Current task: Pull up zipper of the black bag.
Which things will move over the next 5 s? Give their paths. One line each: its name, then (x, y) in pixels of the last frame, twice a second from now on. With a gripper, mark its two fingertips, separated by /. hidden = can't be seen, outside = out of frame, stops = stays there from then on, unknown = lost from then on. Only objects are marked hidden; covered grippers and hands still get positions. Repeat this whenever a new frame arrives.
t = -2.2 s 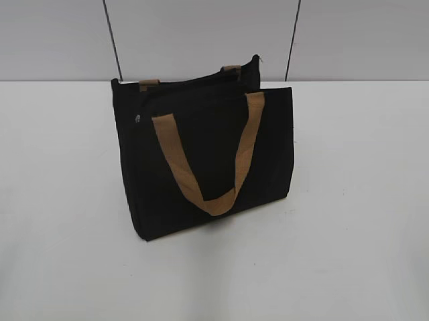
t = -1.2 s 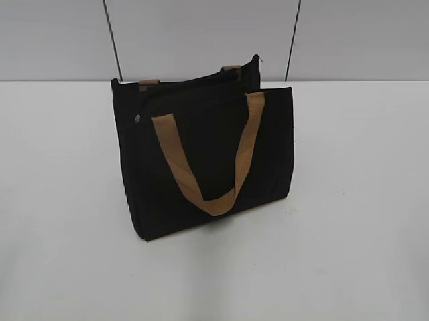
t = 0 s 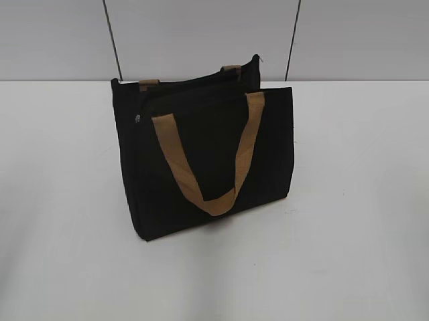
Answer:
metal ring zipper pull: (137, 119) (137, 119) (137, 119) (137, 119) (137, 119) (137, 119) (137, 119) (121, 102) (119, 92) (142, 95) (142, 94)
robot's left gripper: outside outside/(20, 156) (62, 140)/(76, 165) (108, 136)/(119, 156) (121, 141)/(131, 159) (131, 147)/(139, 167) (131, 152)/(139, 165) (128, 144)/(128, 146) (101, 98)/(102, 100) (91, 74)/(92, 76) (97, 59)/(98, 61)
robot's right gripper: outside outside outside outside outside outside outside outside outside outside (177, 39)/(196, 9)

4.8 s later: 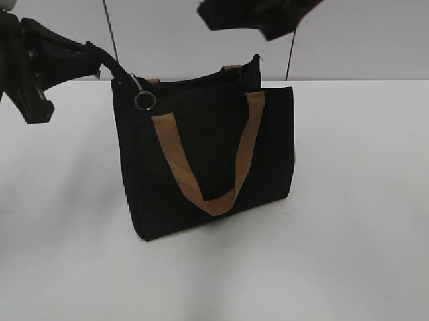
black tote bag with tan handles: (203, 150) (203, 150) (203, 150) (203, 150) (203, 150) (203, 150) (203, 150) (198, 150) (191, 151) (194, 152) (194, 152)
metal ring zipper pull: (142, 94) (142, 94) (142, 94) (142, 94) (141, 91) (140, 86) (158, 89) (192, 86) (237, 78) (247, 88) (247, 89)
robot's left gripper: (95, 60)/(96, 62) (97, 59)/(99, 62) (97, 60)/(98, 62) (97, 60)/(98, 62) (96, 59)/(98, 62) (94, 64)/(95, 66) (70, 122)/(70, 124) (52, 135)/(53, 137) (47, 134)/(47, 136) (45, 88)/(65, 108) (48, 112)/(64, 143)
robot's right gripper: (203, 15)/outside (164, 96)/(173, 75) (143, 99)/(149, 81) (143, 104)/(149, 86) (146, 98)/(146, 96) (146, 88)/(146, 88) (166, 89)/(166, 89) (201, 83)/(201, 83) (248, 74)/(248, 74) (263, 59)/(273, 47) (352, 60)/(364, 39)

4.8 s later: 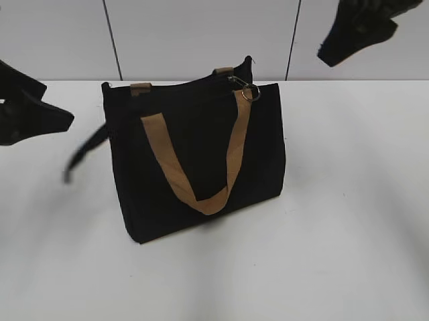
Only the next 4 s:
robot's left gripper: (47, 93)/(69, 120) (1, 124)/(27, 143) outside outside outside stops
robot's right gripper: (323, 60)/(334, 41) (396, 34)/(418, 17) outside outside outside stops

